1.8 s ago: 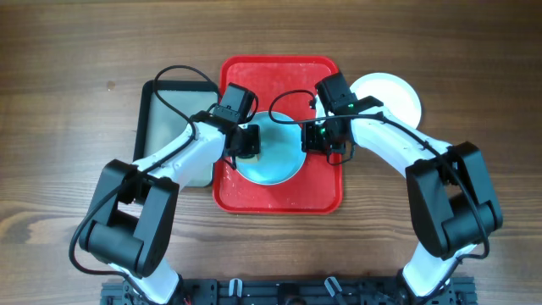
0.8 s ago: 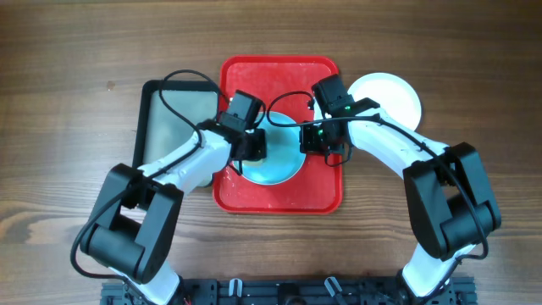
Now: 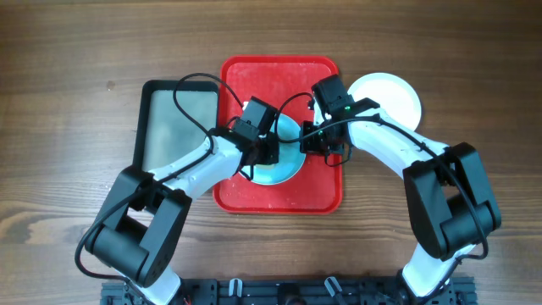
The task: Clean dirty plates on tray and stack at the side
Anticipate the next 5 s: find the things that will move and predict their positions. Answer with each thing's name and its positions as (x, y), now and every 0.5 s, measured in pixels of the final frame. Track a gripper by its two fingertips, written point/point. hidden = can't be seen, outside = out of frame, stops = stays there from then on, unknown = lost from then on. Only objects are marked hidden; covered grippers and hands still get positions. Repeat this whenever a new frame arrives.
light blue plate: (270, 148) (262, 152) (262, 152) (262, 152) (261, 152) (261, 152) (260, 152) (259, 152) (256, 152) (254, 152) (223, 133)
green and yellow sponge: (268, 152) (265, 133) (273, 139) (281, 147) (279, 153) (256, 148) (239, 141) (225, 121) (191, 121) (158, 120) (157, 121)
robot's left gripper: (269, 151)/(269, 151) (263, 117)/(263, 117) (272, 137)/(272, 137) (284, 150)/(285, 150) (280, 156)/(280, 156) (253, 150)/(253, 150) (237, 145)/(238, 145) (228, 108)/(228, 108) (158, 122)/(158, 122) stops
robot's right gripper: (303, 148)/(303, 148) (297, 150)/(297, 150) (297, 150)/(297, 150) (297, 150)/(297, 150) (297, 151)/(297, 151) (297, 151)/(297, 151) (296, 151)/(296, 151) (291, 150)/(301, 151) (289, 149)/(302, 150) (290, 148)/(290, 149) (289, 130)/(290, 131)

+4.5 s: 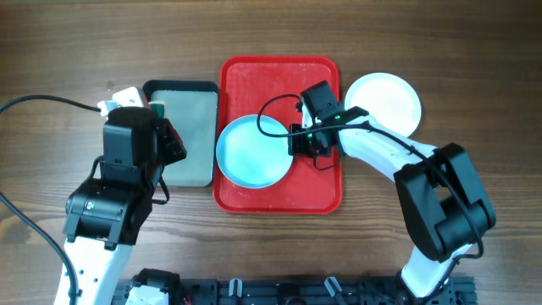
light blue plate: (254, 152) (223, 133) (192, 115) (161, 97) (158, 65) (158, 58) (160, 53) (163, 57) (165, 66) (176, 68) (203, 64)
green and yellow sponge: (158, 120) (157, 121) (157, 121) (157, 121) (154, 121) (147, 112) (136, 105) (130, 103) (128, 103) (130, 104) (135, 104)
robot's left gripper: (161, 126)/(161, 126) (159, 123)/(159, 123) (163, 124)/(163, 124) (163, 126)/(163, 126) (163, 126)/(163, 126) (145, 120)/(146, 120) (137, 108)/(137, 108) (130, 109)/(130, 108) (130, 109)/(130, 109) (130, 109)/(131, 109) (134, 109)/(135, 109)
robot's right gripper: (290, 148)/(290, 149) (289, 130)/(290, 131) (250, 97)/(250, 97) (205, 85)/(205, 85) (197, 48)/(197, 48) (191, 42)/(191, 42) (200, 35)/(200, 35) (196, 37)/(197, 37) (195, 47)/(195, 47) (198, 58)/(199, 58) (212, 71)/(212, 71)

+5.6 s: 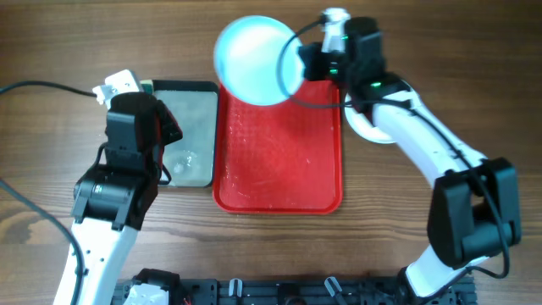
light blue plate: (259, 60) (332, 68) (371, 79) (388, 95) (384, 106) stops
green and yellow sponge: (146, 102) (169, 95) (189, 97) (204, 101) (207, 101) (207, 101) (207, 102) (218, 109) (231, 123) (211, 110) (190, 119)
robot's left gripper: (150, 105)/(150, 105) (171, 96)/(171, 96) (181, 101)/(181, 101) (201, 103)/(201, 103) (205, 103)/(205, 103) (205, 103)/(205, 103) (205, 105)/(205, 105) (219, 108)/(219, 108) (234, 126)/(234, 126) (198, 105)/(199, 105) (189, 118)/(189, 118)
robot's right gripper: (302, 51)/(303, 51) (376, 71)/(377, 71) (404, 88)/(404, 88) (426, 104)/(426, 104) (421, 114)/(422, 114) (416, 112)/(424, 117) (390, 103)/(412, 116) (353, 106)/(375, 114) (345, 106)/(373, 115) (348, 94)/(372, 115) (355, 87)/(366, 122)

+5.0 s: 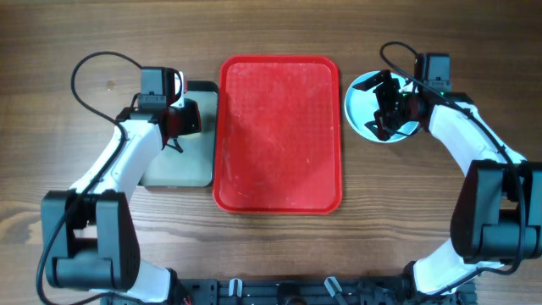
green and yellow sponge: (190, 119) (192, 125) (191, 127) (191, 128) (189, 130) (185, 132) stops
robot's left gripper: (189, 118)/(189, 118) (192, 123)/(192, 123) (192, 126)/(192, 126) (191, 127)/(193, 127) (188, 129)/(190, 128) (180, 129)/(194, 128) (168, 127)/(206, 126) stops
robot's right gripper: (355, 87)/(366, 122) (359, 85)/(362, 124) (366, 79)/(363, 118) (388, 78)/(370, 113) (392, 88)/(385, 126) (392, 87)/(413, 118) (386, 83)/(426, 85) (386, 83)/(426, 84) (386, 84)/(426, 84) (386, 83)/(426, 84) (413, 44)/(463, 46)

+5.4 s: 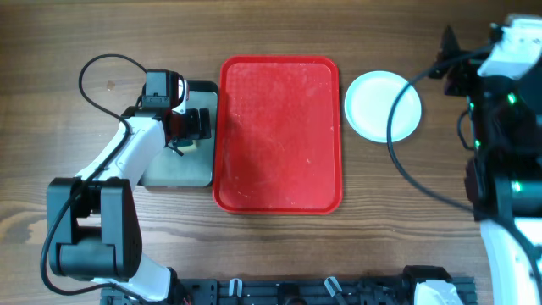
robot's left gripper: (168, 127)/(206, 125) (168, 127)/(206, 125) (168, 127)/(206, 125) (168, 127)/(206, 125) (168, 127)/(206, 125) (168, 127)/(206, 125) (168, 127)/(206, 125) (168, 127)/(206, 125) (168, 127)/(206, 125) (156, 102)/(199, 101) (119, 109)/(174, 110)
robot's right gripper: (450, 28)/(514, 32) (468, 72)/(540, 77) (424, 132)/(486, 129) (405, 149)/(461, 141) (384, 156)/(431, 148) stops

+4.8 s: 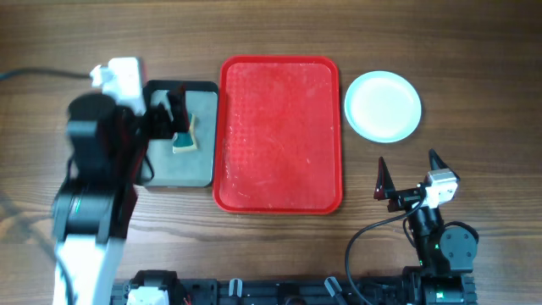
robot's left gripper: (130, 86)/(182, 86) (117, 154)/(173, 156) (116, 194)/(172, 197) (129, 198)/(180, 198) (95, 158)/(155, 165) (109, 148)/(163, 156) (116, 147)/(167, 155) (104, 155)/(159, 169) (130, 147)/(177, 153) (153, 161)/(193, 160) (152, 162)/(193, 160)

